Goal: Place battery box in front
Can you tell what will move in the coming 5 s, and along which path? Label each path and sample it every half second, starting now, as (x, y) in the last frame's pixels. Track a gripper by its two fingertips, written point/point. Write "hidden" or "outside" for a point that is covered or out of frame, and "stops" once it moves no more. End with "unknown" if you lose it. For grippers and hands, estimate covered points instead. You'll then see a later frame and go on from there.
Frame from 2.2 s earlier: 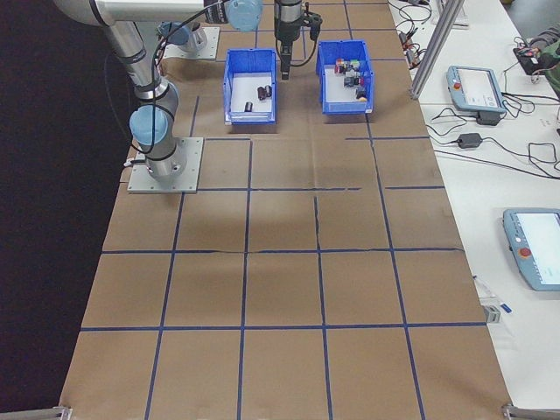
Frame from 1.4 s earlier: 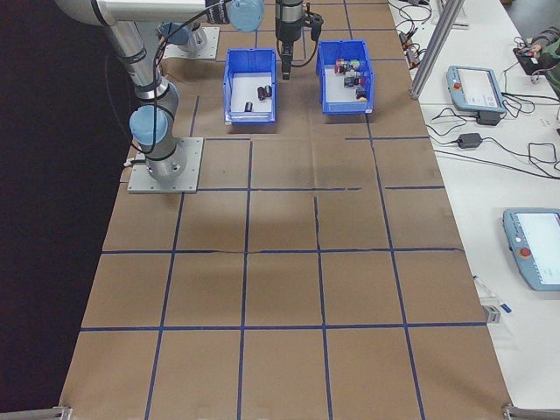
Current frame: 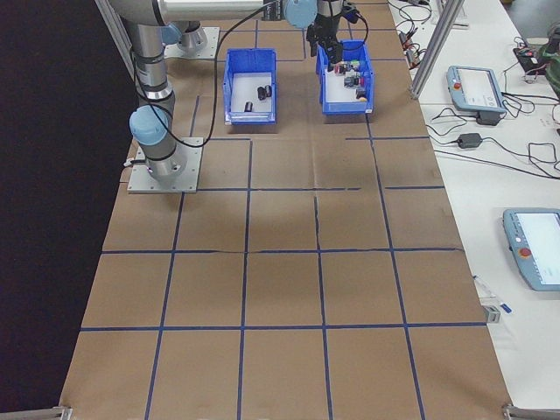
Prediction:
blue bin with black batteries: (250, 86) (250, 86) (250, 86) (250, 86) (250, 86) (250, 85) (254, 80) (259, 73) (264, 67) (284, 63) (307, 61)
blue bin with colorful push buttons: (345, 77) (345, 77) (345, 77) (345, 77) (345, 77) (345, 77) (352, 78) (362, 80) (373, 81) (361, 99) (344, 119)
left gripper: outside (216, 49)/(240, 49) (216, 56)/(239, 56) (217, 64)/(239, 64) (217, 73)/(238, 73) (222, 73)/(234, 73) (228, 67)/(235, 67) (234, 60)/(240, 60) (240, 52)/(244, 52) (260, 47)/(265, 47) (283, 43)/(288, 43)
right gripper: (331, 69)/(313, 56) (339, 50)/(315, 44) (336, 51)/(312, 48) (332, 56)/(309, 55) (328, 61)/(305, 61) (326, 65)/(308, 65) (332, 65)/(318, 65) (341, 65)/(332, 65) (350, 64)/(345, 64) (337, 81)/(332, 81) (320, 101)/(314, 101)

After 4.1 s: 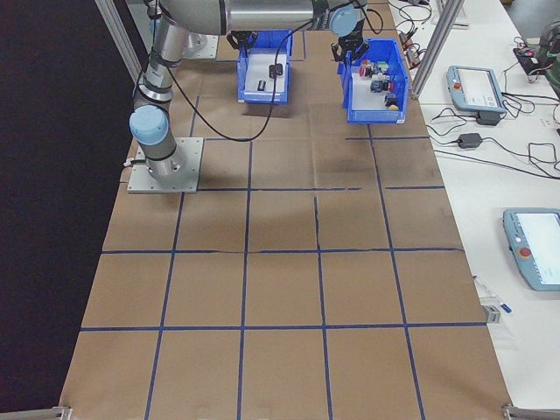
blue bin with black batteries: (264, 66) (287, 63) (311, 61) (334, 58) (340, 65) (344, 73) (347, 81) stops
blue bin with colorful push buttons: (374, 81) (358, 102) (342, 122) (326, 142) (324, 145) (323, 146) (321, 147) (308, 142) (294, 138) (281, 125) (270, 106)
left gripper: (241, 51)/(245, 51) (264, 47)/(268, 47) (287, 43)/(291, 43) (310, 39)/(314, 39) (313, 45)/(322, 45) (315, 52)/(328, 52) (317, 58)/(334, 58) outside outside outside outside
right gripper: (352, 64)/(347, 64) (334, 84)/(329, 84) (317, 104)/(312, 104) (300, 123)/(295, 123) (298, 126)/(293, 126) (297, 128)/(292, 128) (295, 128)/(290, 128) (282, 124)/(277, 124) (269, 119)/(264, 119) (257, 106)/(252, 106) (246, 88)/(241, 88)

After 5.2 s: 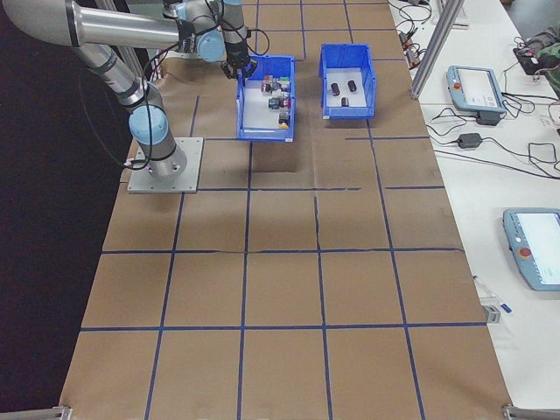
right gripper: (242, 81)/(237, 81) (242, 78)/(237, 78) (242, 76)/(236, 76) (245, 77)/(234, 77) (251, 78)/(233, 78) (267, 66)/(243, 65) (283, 67)/(262, 63) (299, 74)/(285, 65) (315, 81)/(308, 68) (315, 85)/(313, 71) (313, 87)/(314, 74)

